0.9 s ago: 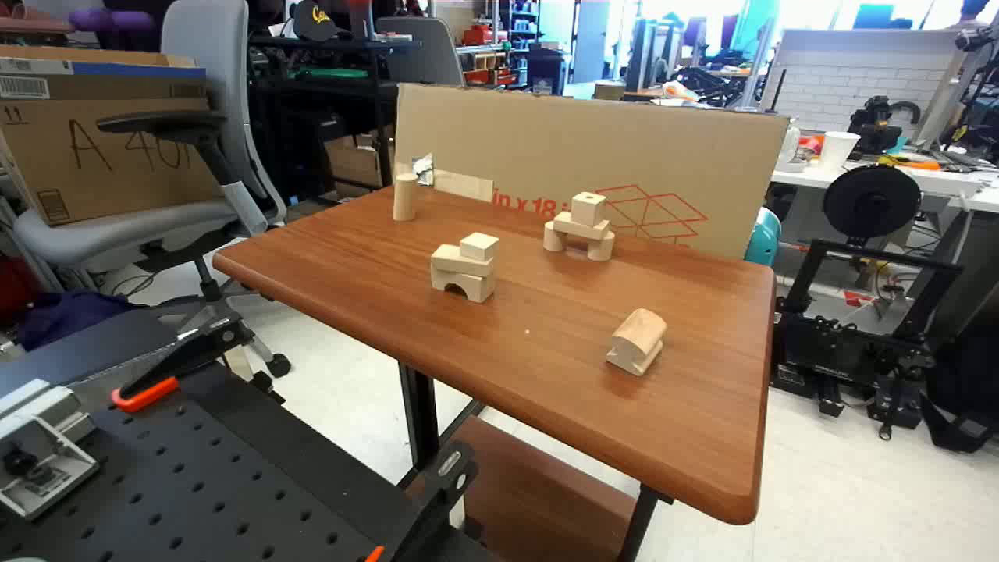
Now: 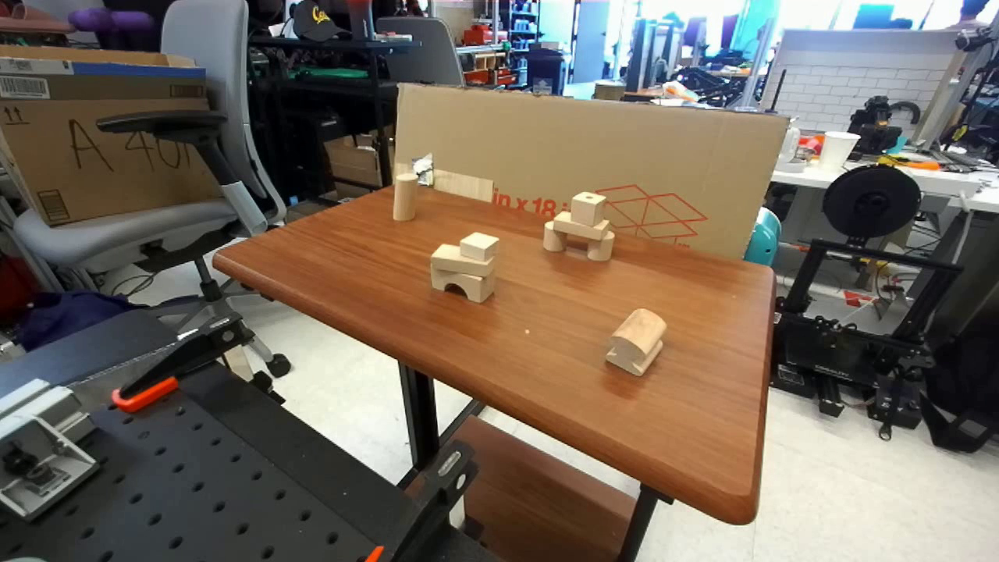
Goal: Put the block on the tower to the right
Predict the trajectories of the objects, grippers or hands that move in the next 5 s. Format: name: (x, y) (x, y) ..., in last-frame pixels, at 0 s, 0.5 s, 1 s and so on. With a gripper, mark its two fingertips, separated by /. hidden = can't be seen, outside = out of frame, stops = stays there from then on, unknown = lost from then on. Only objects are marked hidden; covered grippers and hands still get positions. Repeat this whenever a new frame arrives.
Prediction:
rounded wooden block: (637, 340) (637, 340) (637, 340) (637, 340) (637, 340) (637, 340) (637, 340) (637, 340) (638, 341) (646, 342) (659, 304)
gripper: outside (201, 36)/(165, 4) (398, 66)/(342, 38) (511, 123)/(434, 94) (605, 163)/(514, 133) (645, 231)/(547, 194) (685, 296)/(578, 255) (689, 342)/(583, 299) (685, 376)/(590, 334) (654, 378)/(615, 360) (670, 339)/(632, 322)

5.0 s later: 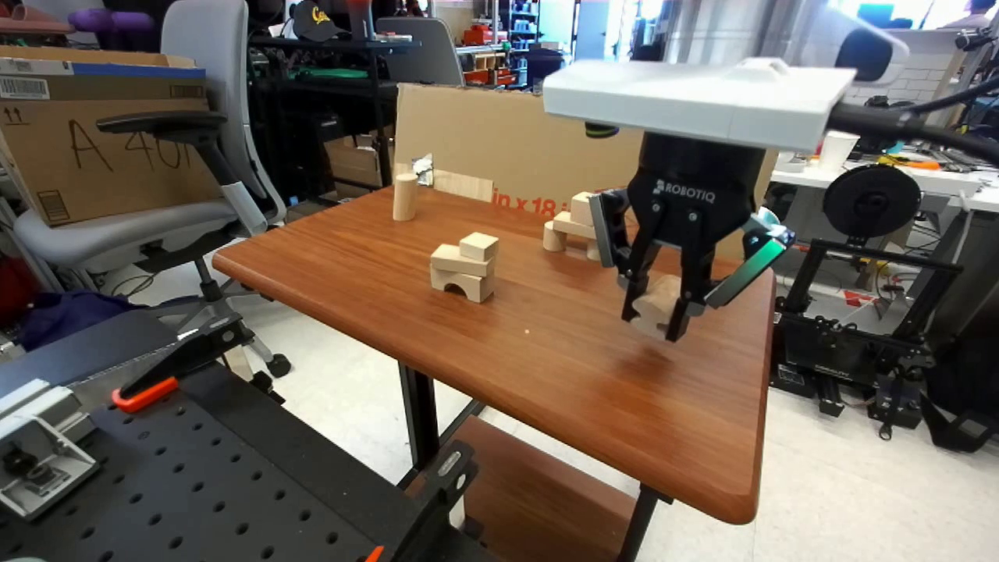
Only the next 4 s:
rounded wooden block: (659, 304) (610, 242) (556, 211) (516, 213) (493, 211) (479, 217) (478, 225) stops
gripper: (670, 339)/(632, 322) (642, 248)/(605, 237) (564, 234)/(532, 225) (524, 238)/(493, 229) (507, 231)/(478, 224) (489, 235)/(460, 228) (489, 242)/(455, 234) (511, 234)/(438, 219) (525, 177)/(449, 167)

